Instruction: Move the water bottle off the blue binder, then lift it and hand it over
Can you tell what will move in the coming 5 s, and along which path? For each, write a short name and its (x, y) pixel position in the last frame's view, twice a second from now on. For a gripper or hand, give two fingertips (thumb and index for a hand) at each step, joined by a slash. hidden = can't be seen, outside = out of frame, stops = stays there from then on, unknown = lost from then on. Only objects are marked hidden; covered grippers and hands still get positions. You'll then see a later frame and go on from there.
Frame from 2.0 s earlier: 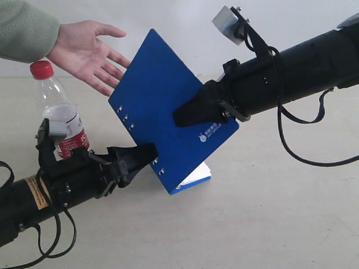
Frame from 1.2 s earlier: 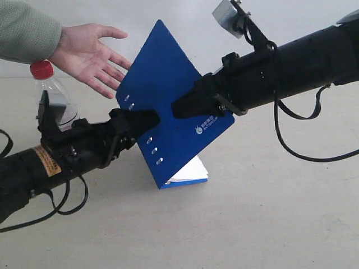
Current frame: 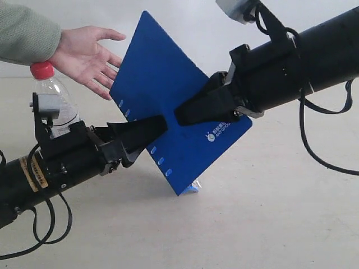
blue binder: (177, 105) (181, 123) (174, 171) (165, 192) (172, 190) (177, 189) (179, 189) (179, 189) (166, 193) (159, 195) (158, 186)
human hand: (125, 37)/(135, 72) (126, 36)/(137, 73) (126, 36)/(139, 75) (127, 37)/(139, 76) stops
robot's left gripper: (148, 128)/(166, 126) (155, 122)/(172, 116) (150, 217)/(153, 219) (121, 192)/(126, 193) (125, 165)/(142, 168) (146, 175)/(163, 177) (134, 193)/(151, 195) (121, 224)/(138, 229) (109, 216)/(129, 216) (118, 211)/(138, 210) (124, 208)/(142, 206)
robot's right gripper: (170, 119)/(171, 118) (179, 107)/(179, 107) (171, 183)/(176, 177) (161, 186)/(164, 184) (178, 172)/(200, 158) (217, 131)/(242, 123) (203, 150)/(232, 142) (221, 180)/(246, 174) (196, 179)/(217, 186) (182, 200)/(202, 198) (166, 199)/(177, 199)

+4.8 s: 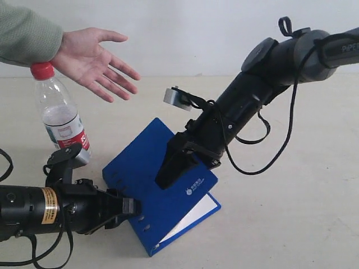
blue binder: (160, 188) (156, 184) (144, 178) (140, 168) (139, 159) (147, 157) (157, 167) (168, 178) (170, 169) (166, 139) (174, 116)
robot's left gripper: (122, 209)/(141, 207) (117, 191)/(135, 188) (101, 202)/(121, 189) (102, 209)/(130, 188) (112, 184)/(137, 161) (125, 178)/(146, 156) (131, 170)/(148, 167) (125, 169)/(147, 167) (129, 161)/(139, 160) (145, 171)/(167, 155) (163, 150)/(183, 133)
robot's right gripper: (158, 185)/(178, 183) (154, 189)/(163, 191) (146, 177)/(150, 179) (146, 156)/(147, 157) (148, 159)/(148, 159) (152, 155)/(152, 155) (167, 153)/(172, 152) (148, 189)/(163, 173) (162, 200)/(171, 187) (160, 162)/(170, 154) (166, 147)/(176, 139)

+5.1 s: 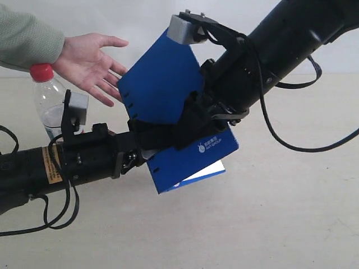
blue binder: (176, 112) (172, 105) (170, 115) (173, 138) (175, 122) (152, 89) (132, 75) (121, 75) (131, 89) (141, 86) (150, 85)
human hand: (128, 43)/(137, 80) (132, 35)/(139, 72) (133, 36)/(141, 73) (133, 35)/(144, 75) (134, 33)/(144, 71) (132, 10)/(141, 48) (143, 22)/(134, 37) (141, 32)/(127, 39) (145, 47)/(127, 52) (146, 44)/(127, 53) (146, 42)/(128, 54)
robot's left gripper: (164, 146)/(185, 133) (160, 135)/(181, 126) (155, 143)/(163, 141) (154, 165)/(162, 168) (148, 117)/(156, 117) (121, 73)/(131, 67) (90, 51)/(101, 44) (34, 38)/(81, 14) outside stops
robot's right gripper: (168, 147)/(178, 139) (166, 141)/(176, 133) (174, 158)/(214, 134) (194, 89)/(218, 76) (229, 39)/(230, 38) (227, 40)/(227, 40) (228, 45)/(228, 44) (228, 45)/(229, 45) (238, 41)/(239, 41) outside outside

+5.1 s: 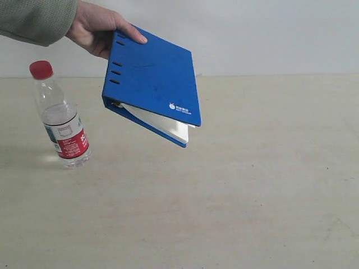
blue binder: (152, 85) (149, 87) (149, 88) (150, 85) (150, 91) (151, 96) (150, 97) (152, 95) (152, 95) (153, 96) (157, 97)
human hand: (146, 42)/(128, 55) (143, 43)/(126, 56) (141, 45)/(125, 58) (142, 42)/(125, 56) (143, 48)/(127, 63) (141, 55)/(126, 69) (138, 56)/(124, 70) (140, 54)/(125, 69) (141, 54)/(126, 69) (142, 54)/(127, 69) (144, 56)/(129, 71)

